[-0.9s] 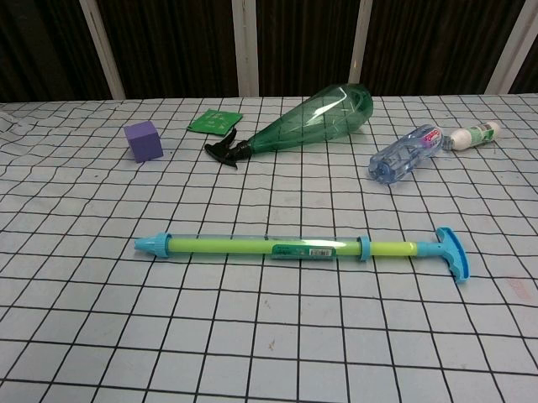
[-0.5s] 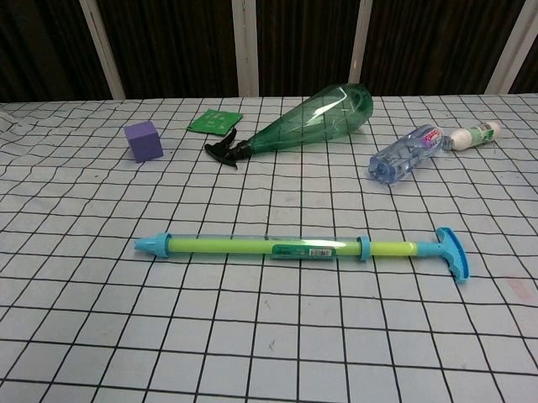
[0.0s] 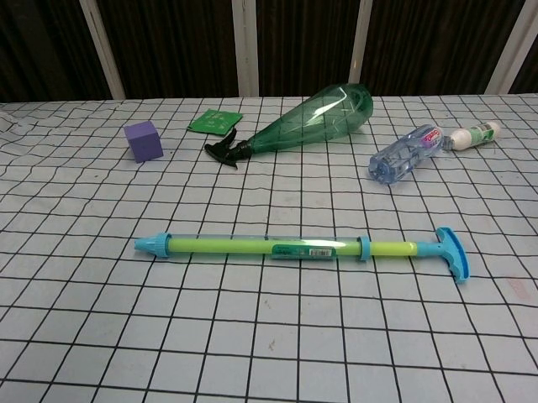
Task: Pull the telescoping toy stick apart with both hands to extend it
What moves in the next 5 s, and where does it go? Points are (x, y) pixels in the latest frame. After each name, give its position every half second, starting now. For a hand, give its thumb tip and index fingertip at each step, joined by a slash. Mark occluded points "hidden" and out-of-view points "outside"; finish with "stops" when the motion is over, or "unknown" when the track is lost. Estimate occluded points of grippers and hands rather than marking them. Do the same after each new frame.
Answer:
left robot hand: outside outside outside outside outside outside outside outside (80, 222)/(97, 184) (123, 239)/(135, 207) (154, 252)/(163, 225)
right robot hand: outside outside (466, 254)/(447, 205) (433, 259)/(428, 229) (428, 258)/(425, 238) (431, 258)/(429, 242) (425, 251)/(422, 236) (427, 247)/(425, 232) (430, 246)/(428, 232) stops

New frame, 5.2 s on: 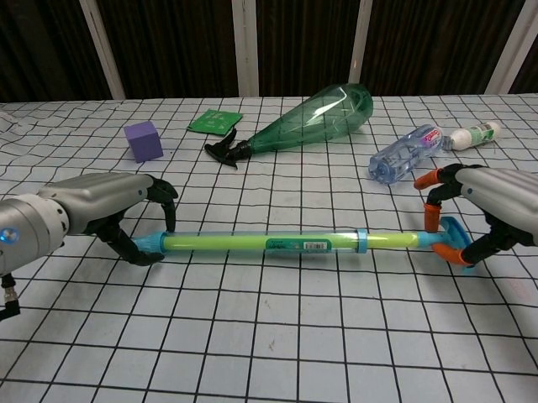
green and blue telescoping toy stick: (303, 242) (304, 238) (300, 233) (289, 226) (276, 221) (267, 223) (263, 227) (264, 228) (266, 228) (267, 244) (269, 271)
left robot hand: (162, 256)/(171, 231) (172, 246)/(177, 229) (159, 243)/(163, 226) (119, 234)/(126, 218) (73, 222)/(82, 206) (30, 222)/(41, 204) (7, 228)/(17, 210) (3, 231)/(12, 213) (2, 231)/(11, 215) (3, 240)/(8, 217) (3, 253)/(1, 219)
right robot hand: (433, 246)/(431, 232) (434, 244)/(432, 230) (439, 239)/(437, 225) (461, 234)/(458, 218) (479, 238)/(476, 221) (504, 242)/(500, 224) (511, 244)/(508, 227) (518, 243)/(514, 226) (521, 242)/(518, 225) (526, 243)/(525, 222) (533, 247)/(536, 219)

